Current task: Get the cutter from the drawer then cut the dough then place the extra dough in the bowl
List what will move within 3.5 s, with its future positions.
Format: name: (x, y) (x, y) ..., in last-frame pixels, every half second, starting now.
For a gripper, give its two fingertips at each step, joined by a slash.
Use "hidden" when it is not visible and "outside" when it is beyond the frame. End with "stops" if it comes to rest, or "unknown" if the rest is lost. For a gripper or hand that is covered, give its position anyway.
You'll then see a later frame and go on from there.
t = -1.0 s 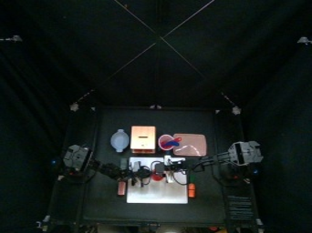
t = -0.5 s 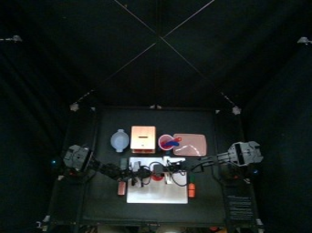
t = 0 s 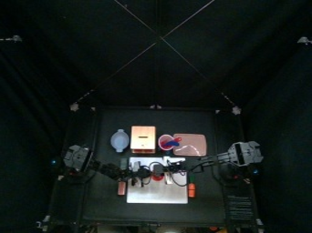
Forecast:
red dough ring: (157, 174) (158, 174) (158, 174) (157, 174) (157, 174) (157, 174) (158, 172) (160, 167)
small round cutter: (158, 173) (168, 169) (175, 168) (177, 168) stops
left gripper: (152, 176)/(152, 173) (152, 176)/(152, 173) (152, 176)/(152, 173) (152, 176)/(152, 172) (154, 177)/(154, 171) (155, 177)/(155, 170) (156, 174)/(157, 168) (158, 169)/(158, 166)
right gripper: (158, 175)/(158, 171) (168, 170)/(168, 166) (175, 169)/(175, 165) (177, 170)/(177, 166) stops

